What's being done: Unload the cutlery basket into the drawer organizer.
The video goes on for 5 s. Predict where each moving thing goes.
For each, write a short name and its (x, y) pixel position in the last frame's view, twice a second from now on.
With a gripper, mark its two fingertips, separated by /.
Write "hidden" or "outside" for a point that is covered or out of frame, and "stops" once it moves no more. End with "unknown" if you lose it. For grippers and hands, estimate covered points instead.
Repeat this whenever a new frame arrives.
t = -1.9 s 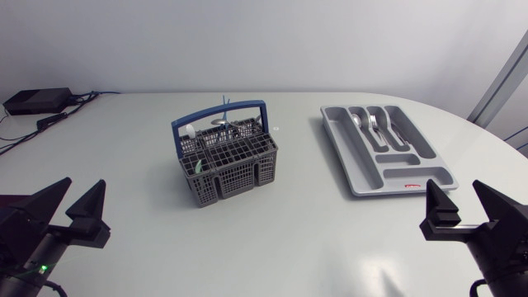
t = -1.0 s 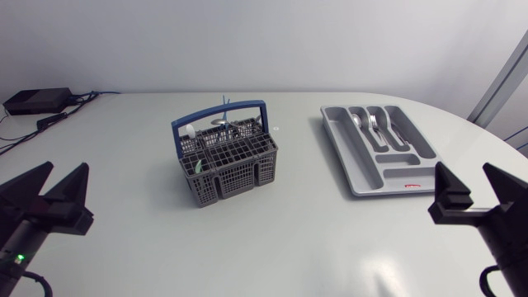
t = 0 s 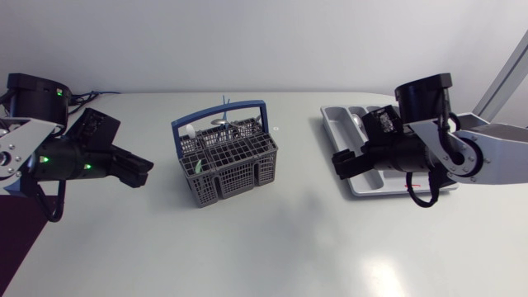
grey cutlery basket with blue handle: (227, 157) (227, 157) (227, 157) (229, 158) (245, 167) (262, 176) stops
light green plastic spoon: (201, 174) (201, 174) (201, 174) (200, 174) (212, 181) (224, 189) (223, 188) (221, 187) (220, 186) (220, 186) hidden
small metal teaspoon: (258, 126) (258, 126) (258, 126) (262, 129) (282, 140) (302, 152) stops
robot's left gripper: (133, 161)/(161, 175) (152, 156)/(174, 168) (168, 162)/(179, 168) (179, 163)/(189, 168) (197, 165)/(206, 172) (209, 179)/(218, 187) (196, 171)/(208, 181) (183, 163)/(202, 186) (201, 174)/(218, 201) (206, 171)/(224, 199) (208, 169)/(225, 194)
robot's right gripper: (331, 162)/(362, 151) (307, 159)/(331, 150) (286, 142)/(289, 141) (274, 151)/(276, 151) (292, 177)/(293, 177) (310, 183)/(311, 183) (309, 187)/(320, 183) (322, 188)/(350, 174) (296, 206)/(324, 181) stops

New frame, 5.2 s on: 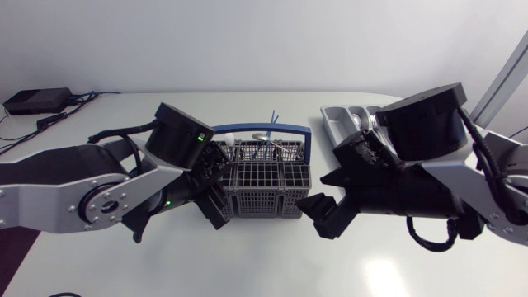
light green plastic spoon: hidden hidden hidden hidden (213, 177) (207, 159) (227, 143) (252, 143) (262, 147) stops
robot's left gripper: (209, 173)/(223, 195) (214, 178)/(221, 188) (218, 177)/(223, 184) (214, 170)/(219, 178) (208, 167)/(213, 176) (198, 152)/(205, 162) (207, 116)/(215, 123) (238, 124)/(245, 130) (248, 134)/(255, 139) stops
robot's right gripper: (295, 207)/(322, 183) (294, 206)/(321, 181) (296, 207)/(323, 183) (296, 207)/(323, 183) (295, 209)/(322, 184) (290, 207)/(318, 177) (273, 187)/(307, 145) (249, 174)/(280, 135) (249, 172)/(269, 145) (247, 158)/(263, 138) (250, 152)/(259, 140)

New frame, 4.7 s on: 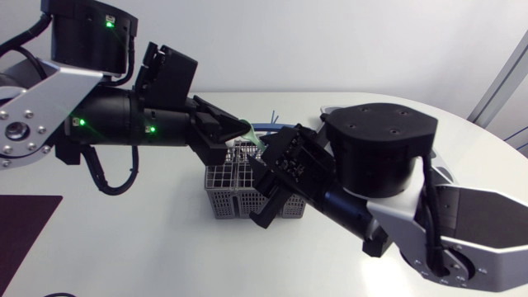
light green plastic spoon: (264, 148) (263, 148) (261, 149) (293, 159) (361, 169) (408, 175) (416, 176) (417, 177) stops
robot's left gripper: (248, 135)/(255, 140) (248, 134)/(254, 140) (243, 133)/(256, 144) (202, 80)/(232, 95) (169, 95)/(201, 114) (161, 111)/(192, 132) (164, 110)/(195, 131) (169, 115)/(199, 135) (171, 116)/(200, 137) (173, 135)/(200, 161) (197, 192)/(211, 216)
robot's right gripper: (247, 156)/(261, 139) (251, 147)/(256, 141) (251, 146)/(253, 143) (270, 162)/(272, 160) (350, 173)/(352, 170) (399, 178)/(399, 176) (409, 172)/(409, 170) (409, 182)/(409, 180) (404, 189)/(401, 179) (390, 159)/(392, 128) (317, 149)/(327, 126)

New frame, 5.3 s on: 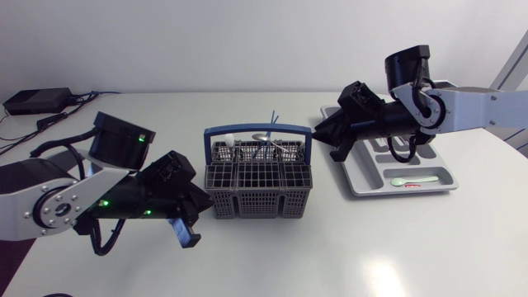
grey cutlery basket with blue handle: (258, 174) (252, 175) (256, 186) (256, 186) (260, 186) (251, 186) (243, 186) (240, 187) (241, 187) stops
small metal teaspoon: (299, 152) (297, 158) (294, 191) (294, 191) (291, 200) (275, 207) (259, 213) (253, 217) (254, 217) (249, 218) (241, 213)
robot's left gripper: (208, 204)/(216, 216) (211, 197)/(217, 205) (209, 183)/(214, 190) (193, 172)/(199, 179) (209, 165)/(215, 171) (221, 144)/(227, 150) (187, 141)/(199, 152) (190, 190)/(199, 217) (201, 221)/(202, 253) (208, 209)/(213, 239) (194, 191)/(203, 216)
robot's right gripper: (311, 137)/(315, 130) (302, 147)/(302, 146) (281, 169)/(281, 168) (318, 172)/(318, 172) (302, 190)/(302, 190) (275, 213)/(275, 212) (306, 178)/(308, 173) (300, 148)/(306, 141) (282, 137)/(288, 131) (278, 148)/(283, 142) (293, 159)/(297, 153)

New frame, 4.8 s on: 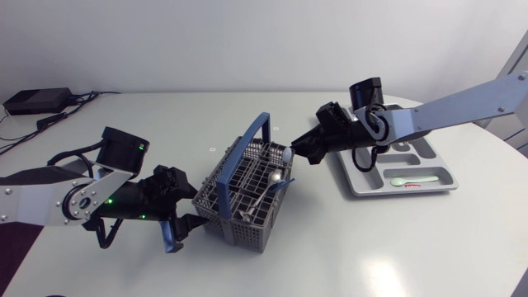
grey cutlery basket with blue handle: (244, 187) (247, 184) (249, 181) (252, 177) stops
small metal teaspoon: (247, 218) (232, 205) (218, 192) (203, 179) stops
robot's left gripper: (201, 202)/(208, 230) (193, 176)/(203, 199) (199, 157)/(210, 177) (197, 152)/(209, 171) (176, 145)/(192, 167) (165, 142)/(185, 167) (173, 159)/(195, 177) (181, 167)/(202, 179) (193, 176)/(206, 182) (197, 179)/(204, 183) (199, 180)/(203, 182)
robot's right gripper: (286, 152)/(291, 147) (300, 180)/(304, 173) (304, 188)/(309, 179) (299, 185)/(305, 177) (306, 179)/(319, 163) (318, 176)/(336, 154) (321, 180)/(340, 156) (321, 182)/(340, 157) (322, 183)/(341, 158) (323, 189)/(342, 163) (324, 192)/(343, 166)

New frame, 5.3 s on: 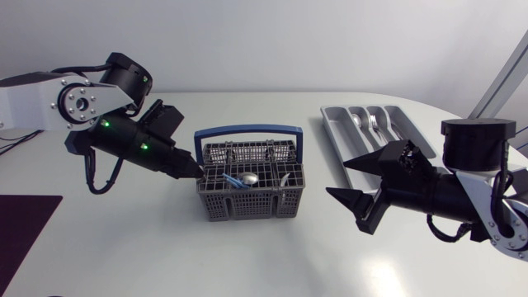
small metal teaspoon: (203, 178) (197, 171) (187, 198) (171, 275) (168, 290) (168, 290) (168, 290) hidden hidden hidden (224, 262)
robot's left gripper: (200, 181)/(203, 182) (193, 171)/(196, 172) (179, 159)/(182, 161) (175, 158)/(177, 161) (150, 202)/(149, 213) (164, 265)/(151, 284) (169, 288)/outside (176, 290)/outside outside outside (223, 270)/(222, 271)
robot's right gripper: (325, 191)/(344, 165) (327, 191)/(347, 164) (335, 186)/(357, 156) (334, 192)/(356, 160) (330, 199)/(350, 166) (324, 202)/(342, 172) (321, 202)/(339, 174) (330, 194)/(349, 168) (336, 191)/(355, 163) (340, 192)/(359, 165) (345, 199)/(364, 172)

